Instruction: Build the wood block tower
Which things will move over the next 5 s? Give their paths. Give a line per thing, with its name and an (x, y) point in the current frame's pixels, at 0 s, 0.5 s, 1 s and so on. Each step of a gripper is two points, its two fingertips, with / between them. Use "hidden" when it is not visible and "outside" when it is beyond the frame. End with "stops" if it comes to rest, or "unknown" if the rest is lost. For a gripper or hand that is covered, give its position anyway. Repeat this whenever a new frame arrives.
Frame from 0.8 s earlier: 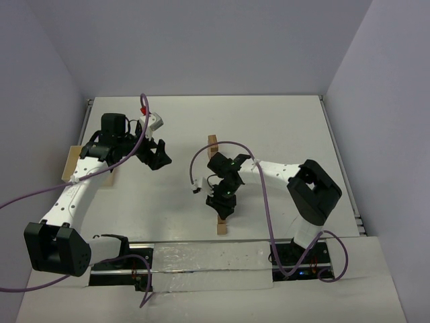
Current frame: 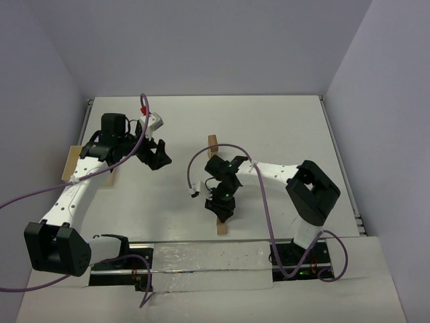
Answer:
small wooden block: (222, 225) (222, 225) (222, 225) (222, 225) hidden hidden hidden (222, 219) (224, 187) (223, 156) (219, 143)
robot's right gripper: (221, 222)/(221, 216) (221, 224)/(220, 207) (214, 210)/(213, 187) (223, 228)/(224, 205) (223, 236)/(220, 212) (222, 237)/(219, 214) (222, 236)/(220, 216) (222, 234)/(220, 217) (225, 194)/(224, 178) (226, 141)/(223, 125) (223, 142)/(219, 127)

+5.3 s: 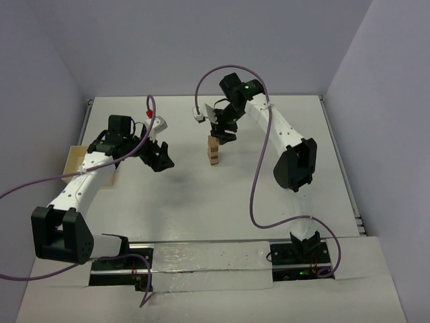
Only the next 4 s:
robot's right gripper: (220, 144)/(216, 130) (216, 146)/(213, 133) (215, 146)/(211, 132) (215, 146)/(211, 132) (216, 145)/(212, 131) (216, 146)/(212, 132) (216, 146)/(212, 132) (215, 148)/(211, 129) (214, 143)/(210, 122)

